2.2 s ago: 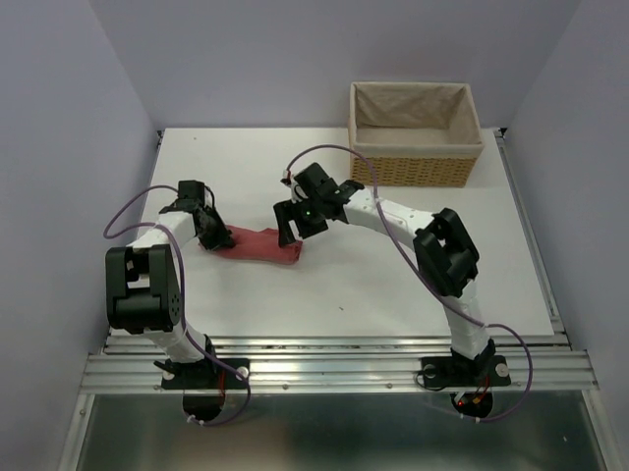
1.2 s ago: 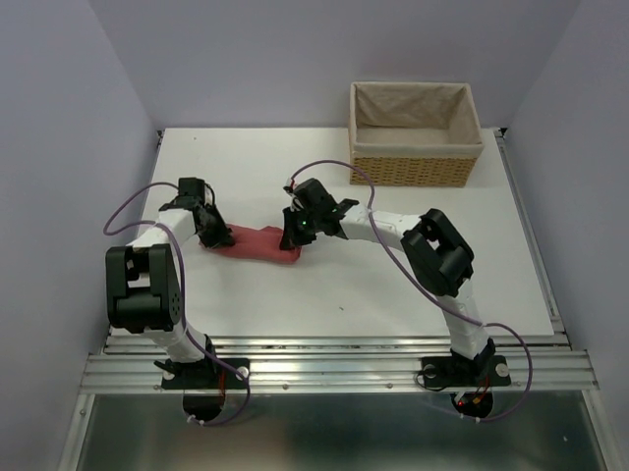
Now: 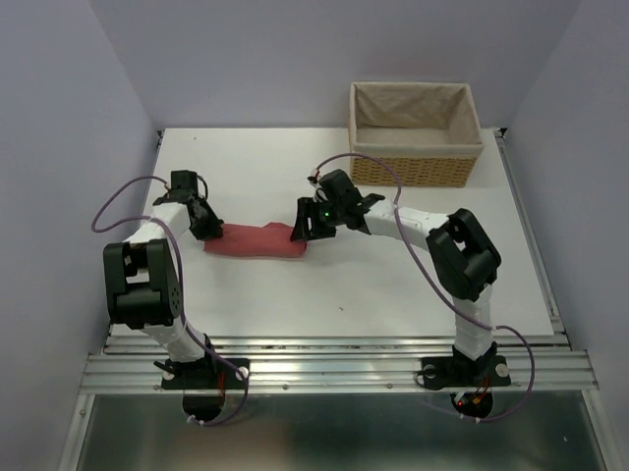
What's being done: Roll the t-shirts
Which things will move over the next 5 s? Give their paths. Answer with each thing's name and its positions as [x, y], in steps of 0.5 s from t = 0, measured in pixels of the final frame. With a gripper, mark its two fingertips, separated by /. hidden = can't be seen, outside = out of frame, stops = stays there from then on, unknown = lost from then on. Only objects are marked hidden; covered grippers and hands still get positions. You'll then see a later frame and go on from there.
rolled red t-shirt: [255, 240] [255, 240] [255, 240] [261, 243] [280, 254] [293, 261] stops
robot's left gripper: [219, 234]/[220, 234] [217, 232]/[218, 232] [220, 231]/[221, 231] [221, 230]/[222, 229] [212, 226]/[227, 216] [228, 259]/[246, 242] [235, 274]/[251, 257] [247, 261]/[251, 256] [252, 256]/[252, 256] stops
robot's right gripper: [291, 239]/[305, 238] [292, 239]/[310, 243] [290, 239]/[306, 242] [296, 240]/[297, 240] [323, 251]/[323, 252] [337, 264]/[338, 265] [337, 264]/[339, 264] [337, 264]/[339, 265] [335, 260]/[356, 263] [342, 264]/[363, 269] [334, 264]/[347, 271]

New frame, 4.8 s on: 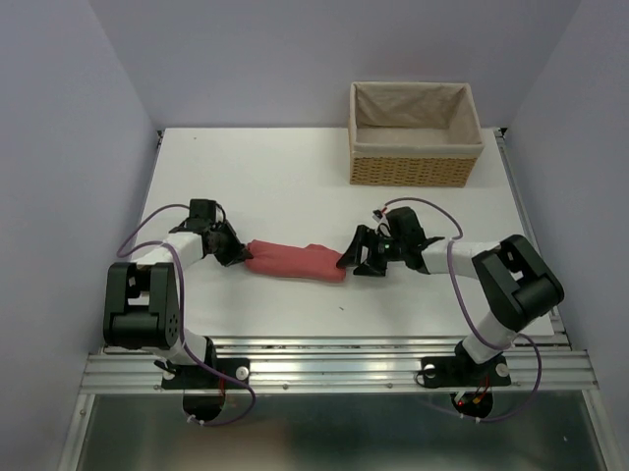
rolled red t-shirt: [296, 261] [297, 261] [299, 253] [310, 221] [335, 173] [373, 131] [401, 125] [408, 130] [406, 133] [397, 145] [388, 162]
lined wicker basket: [415, 134] [415, 134] [415, 134] [415, 134] [415, 134] [415, 134] [415, 134] [415, 134] [415, 136] [411, 144] [400, 157]
robot's left gripper: [250, 257]/[250, 257] [252, 254]/[252, 254] [255, 244]/[255, 244] [263, 216]/[263, 216] [281, 168]/[281, 168] [330, 115]/[330, 115] [363, 122]/[363, 122] [377, 125]/[377, 125] [374, 133]/[374, 133] [362, 144]/[362, 144] [350, 163]/[350, 163]
robot's right gripper: [337, 265]/[353, 272] [335, 268]/[340, 270] [340, 261]/[341, 261] [352, 238]/[353, 239] [379, 186]/[381, 187] [423, 132]/[426, 133] [442, 126]/[444, 127] [446, 130]/[449, 131] [441, 136]/[443, 137] [432, 148]/[434, 149] [421, 162]/[423, 163]

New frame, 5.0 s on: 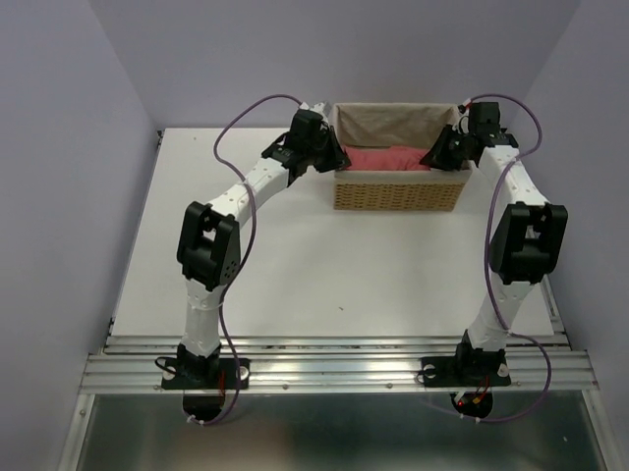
rolled red t-shirt: [388, 162] [397, 162] [400, 173] [398, 179] [398, 182] [398, 183] [397, 183] [396, 178] [394, 171] [393, 163] [392, 162]
lined wicker basket: [400, 157] [398, 164] [398, 165] [398, 167] stops
robot's left gripper: [350, 163]/[350, 163] [363, 155]/[363, 155] [364, 176]/[364, 176] [362, 179]/[362, 179] [362, 182]/[362, 182] [361, 185]/[361, 185] [361, 185]/[361, 185] [359, 183]/[359, 183] [353, 169]/[353, 169] [355, 157]/[355, 157] [356, 159]/[356, 159]
robot's right gripper: [421, 162]/[423, 163] [432, 164]/[434, 165] [435, 171]/[438, 172] [433, 180]/[436, 181] [434, 188]/[437, 188] [434, 190]/[436, 190] [434, 190]/[436, 191] [434, 189]/[436, 190] [434, 173]/[437, 174] [431, 166]/[434, 167] [429, 159]/[431, 160]

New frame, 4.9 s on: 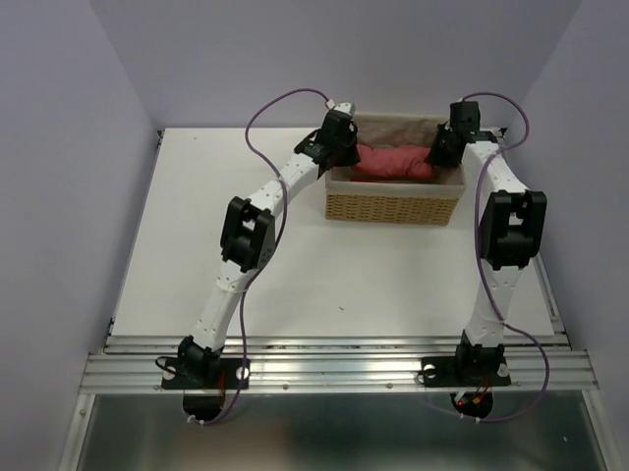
robot's left gripper: [356, 158]/[356, 158] [355, 161]/[355, 161] [356, 160]/[356, 160] [352, 161]/[366, 161] [354, 142]/[372, 143] [341, 130]/[359, 129] [340, 133]/[357, 132] [331, 125]/[350, 124] [326, 123]/[345, 121] [297, 129]/[318, 126] [257, 148]/[280, 144]
robot's right gripper: [430, 160]/[432, 161] [425, 162]/[428, 163] [425, 160]/[429, 161] [406, 156]/[429, 164] [407, 149]/[432, 159] [425, 137]/[451, 149] [415, 144]/[426, 148] [407, 163]/[418, 167] [421, 118]/[450, 129] [440, 157]/[472, 170] [459, 191]/[491, 209]

